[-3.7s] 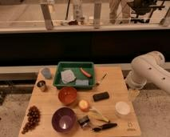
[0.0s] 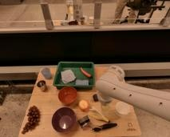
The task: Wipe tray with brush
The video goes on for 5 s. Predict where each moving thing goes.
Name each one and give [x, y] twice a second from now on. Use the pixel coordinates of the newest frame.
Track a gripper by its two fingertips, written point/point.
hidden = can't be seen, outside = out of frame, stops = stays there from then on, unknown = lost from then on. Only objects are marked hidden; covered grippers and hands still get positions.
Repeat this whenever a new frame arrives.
robot's right gripper: [105, 111]/[98, 90] [101, 112]/[94, 92] [99, 112]/[92, 92] [101, 117]/[94, 97] [103, 128]/[96, 106] [103, 133]/[95, 112] [103, 135]/[95, 115] outside/[95, 117] [100, 132]/[96, 121] [99, 130]/[97, 124] [99, 127]/[97, 123]

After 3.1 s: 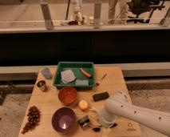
black-handled brush: [97, 125] [96, 126] [96, 126] [96, 127] [95, 122] [93, 108] [91, 88] [85, 79] [79, 78] [72, 77] [77, 78]
robot's right gripper: [103, 135]/[95, 116] [103, 135]/[95, 118] [100, 132]/[97, 122] [99, 129]/[97, 125] [99, 125]/[97, 121] [98, 110]/[98, 108] [95, 86]/[95, 85] [93, 75]/[92, 74] [84, 74]/[84, 73] [75, 76]/[75, 75] [80, 76]/[79, 76]

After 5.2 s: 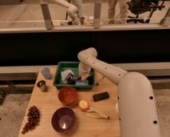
black-handled brush: [79, 79] [77, 75] [72, 74] [72, 79] [78, 81] [76, 78] [71, 73] [74, 79] [80, 81] [81, 77] [74, 71]
robot's right gripper: [82, 76]/[82, 75] [80, 73]/[80, 72] [75, 73]/[75, 72] [75, 79]/[74, 78] [82, 80]/[82, 79] [82, 73]/[82, 72] [74, 73]/[74, 72] [76, 79]/[76, 78] [84, 80]/[83, 79] [84, 73]/[83, 73] [77, 70]/[76, 69]

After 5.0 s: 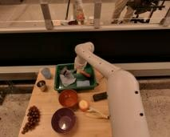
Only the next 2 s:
black-handled brush: [74, 71] [69, 78] [72, 76] [75, 74] [77, 73]
robot's right gripper: [77, 70]/[76, 69] [72, 76]/[72, 76] [79, 79]/[79, 78] [83, 75]/[82, 75] [78, 70]/[78, 69]

